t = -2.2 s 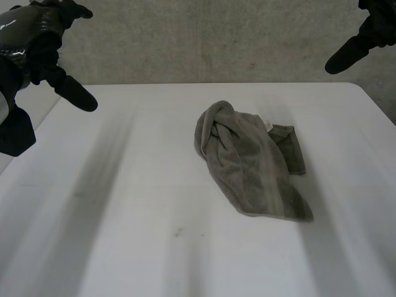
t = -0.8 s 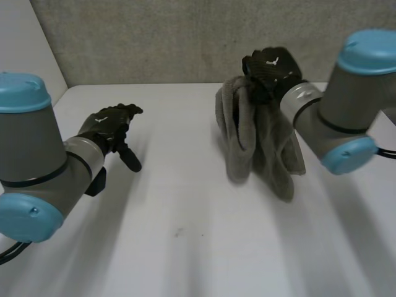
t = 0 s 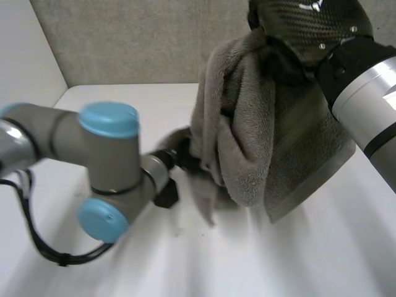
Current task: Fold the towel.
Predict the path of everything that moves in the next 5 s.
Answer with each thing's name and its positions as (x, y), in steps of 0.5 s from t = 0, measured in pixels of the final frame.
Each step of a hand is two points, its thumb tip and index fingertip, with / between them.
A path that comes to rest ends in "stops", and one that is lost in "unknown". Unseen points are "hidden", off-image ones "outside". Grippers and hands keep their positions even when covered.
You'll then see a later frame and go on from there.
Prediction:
gray towel: (263, 127) (217, 194) (217, 197) (217, 200) (221, 201) (229, 200) (232, 198) (230, 198) (221, 137) (214, 68) (216, 123)
left robot hand: (203, 173)/(207, 165) (142, 180)/(152, 164) (138, 200)/(147, 174) (133, 220)/(142, 183) (126, 217)/(133, 184) (117, 199)/(122, 178) (112, 186)/(117, 169) (111, 186)/(116, 169) (100, 130)/(105, 115) (87, 67)/(92, 54) (95, 138)/(101, 123)
right robot hand: (267, 71)/(253, 32) (277, 205)/(252, 165) (277, 194)/(253, 154) (277, 184)/(255, 143) (277, 184)/(256, 148) (276, 190)/(258, 165) (275, 194)/(262, 177) (277, 196)/(260, 173) (295, 129)/(284, 110) (321, 60)/(315, 40) (316, 135)/(306, 117)

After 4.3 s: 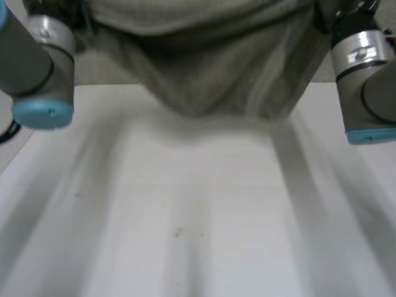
gray towel: (213, 46) (215, 101) (217, 156) (217, 156) (207, 149) (239, 141) (228, 77) (228, 64) (219, 165) (220, 191) (222, 178)
left robot hand: (84, 38)/(88, 26) (92, 110)/(97, 95) (100, 181)/(106, 165) (92, 180)/(98, 162) (81, 146)/(88, 131) (44, 82)/(53, 57) (79, 36)/(84, 18) outside (94, 193)/(104, 180) (75, 206)/(88, 194) (101, 165)/(109, 152)
right robot hand: (322, 30)/(319, 9) (318, 105)/(310, 86) (313, 181)/(301, 163) (311, 185)/(299, 167) (323, 153)/(312, 135) (374, 69)/(365, 45) outside outside (336, 193)/(318, 176) (354, 205)/(331, 188) (328, 172)/(312, 153)

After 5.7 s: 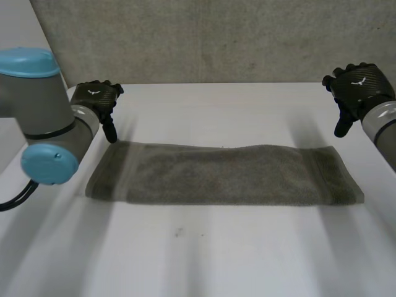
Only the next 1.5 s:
gray towel: (223, 174) (223, 174) (241, 176) (234, 180)
left robot hand: (113, 140)/(122, 92) (111, 165)/(110, 111) (115, 171)/(116, 116) (115, 171)/(116, 117)
right robot hand: (338, 134)/(325, 84) (347, 207)/(327, 163) (386, 188)/(370, 161) (237, 175)/(221, 155)

